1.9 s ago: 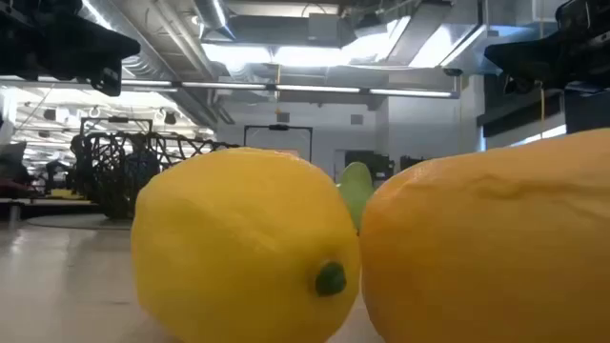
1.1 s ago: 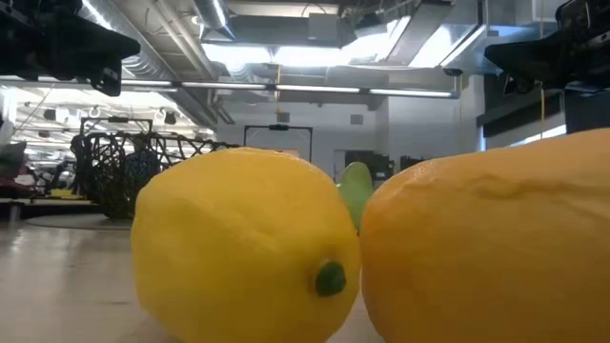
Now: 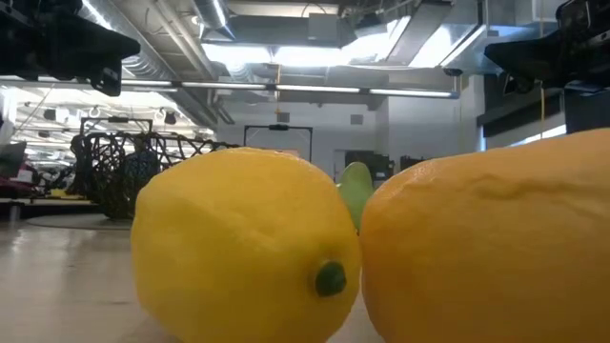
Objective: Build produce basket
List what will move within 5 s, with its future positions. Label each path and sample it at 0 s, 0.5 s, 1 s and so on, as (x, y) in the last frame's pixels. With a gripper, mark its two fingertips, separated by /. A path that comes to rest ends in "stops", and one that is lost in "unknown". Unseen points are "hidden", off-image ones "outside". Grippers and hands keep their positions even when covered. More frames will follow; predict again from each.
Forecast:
robot's left gripper: (137, 46)/(137, 46) (137, 46)/(137, 46) (137, 46)/(137, 46) (137, 46)/(137, 46) (137, 10)/(137, 10) (143, 15)/(143, 15) outside outside outside stops
robot's right gripper: (486, 50)/(486, 50) (482, 16)/(482, 16) (446, 5)/(446, 5) outside (452, 10)/(452, 10) (467, 43)/(457, 51) (531, 73)/(498, 84) (536, 118)/(503, 129) (541, 151)/(508, 162) (554, 171)/(521, 179) (559, 201)/(526, 205)

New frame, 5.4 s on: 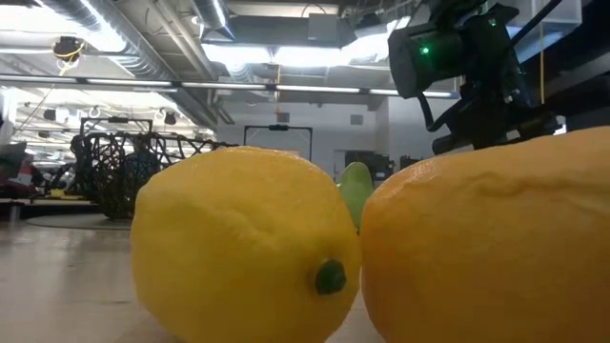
yellow starfruit: hidden hidden (434, 115) (338, 57) (251, 65) hidden hidden hidden hidden hidden hidden
robot's right gripper: (541, 201)/(534, 202) (517, 179)/(511, 180) (463, 118)/(459, 119) (342, 53)/(342, 53) (254, 61)/(255, 62) (229, 147)/(231, 148) (222, 174)/(225, 175) (213, 166)/(222, 171) (208, 102)/(214, 106) (292, 77)/(291, 86) (352, 85)/(349, 100)

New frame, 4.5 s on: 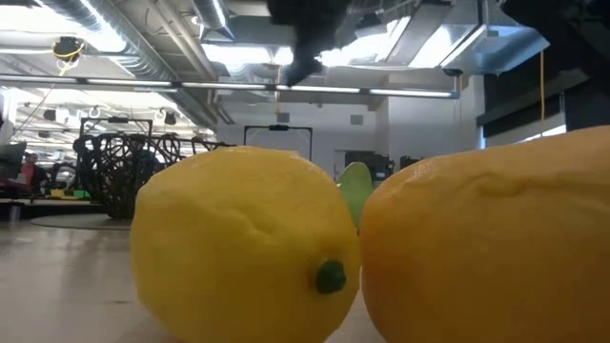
robot's right gripper: (292, 77)/(291, 86) (352, 85)/(349, 100) (363, 137)/(359, 147) (354, 139)/(350, 149) (353, 141)/(350, 151) (356, 141)/(354, 151) (354, 143)/(352, 152) (355, 154)/(354, 162) (358, 155)/(357, 161) stops

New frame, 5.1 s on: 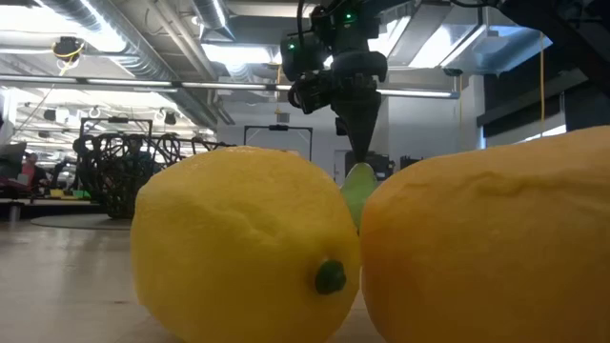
green pear: (361, 200) (339, 161) (318, 128) (306, 125) (250, 89) (231, 113) hidden hidden hidden hidden hidden
robot's right gripper: (361, 159)/(361, 159) (346, 122)/(346, 122) (325, 95)/(325, 95) (307, 91)/(307, 91) (264, 56)/(264, 56) (247, 80)/(247, 80) (239, 126)/(239, 126) (233, 144)/(233, 144) (241, 147)/(241, 147) stops

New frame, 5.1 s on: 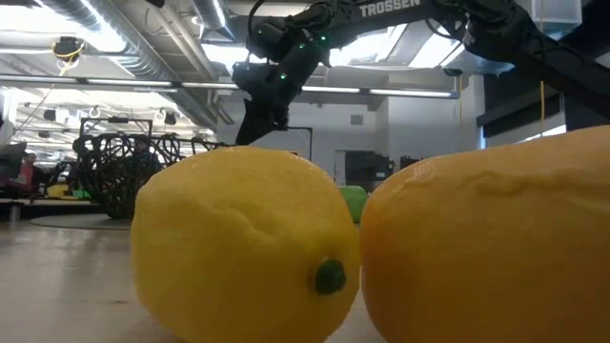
robot's left gripper: outside outside (163, 1)/outside (163, 2)/outside (163, 2)/outside (163, 2)/outside (164, 3)/outside (166, 11)/(170, 5) stops
robot's right gripper: (236, 142)/(240, 144) (249, 85)/(251, 88) (292, 65)/(293, 69) (350, 76)/(354, 82) (421, 86)/(425, 91) (350, 99)/(353, 105) (339, 150)/(345, 153) (342, 171)/(347, 173) (345, 173)/(350, 175) (344, 185)/(349, 187) (341, 188)/(345, 189)

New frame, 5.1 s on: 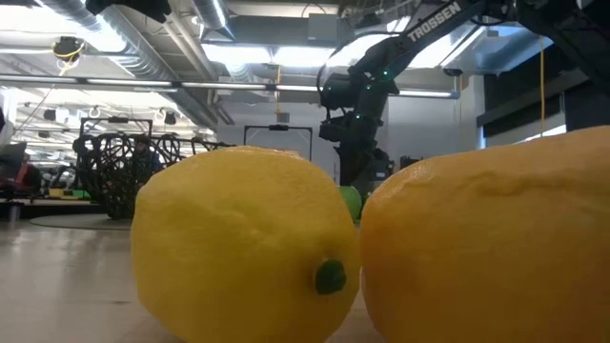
round green fruit: (343, 205) (342, 205) (341, 204) (340, 204) (340, 204) (340, 204) (340, 204) (337, 201) (340, 199) (337, 182) (326, 142)
robot's left gripper: (167, 14)/(171, 8) (167, 14)/(171, 8) (167, 14)/(171, 8) (166, 15)/(170, 9) (166, 15)/(170, 9) (166, 15)/(170, 9) (166, 15)/(170, 9) (166, 15)/(170, 9) (166, 15)/(170, 9) (166, 15)/(170, 9) (153, 29)/(158, 25)
robot's right gripper: (342, 188)/(343, 189) (345, 189)/(345, 189) (336, 178)/(338, 179) (335, 176)/(340, 178) (332, 176)/(337, 178) (334, 183)/(339, 184) (332, 183)/(337, 185) (330, 193)/(334, 194) (333, 195)/(334, 195) (329, 182)/(329, 182) (317, 135)/(317, 135)

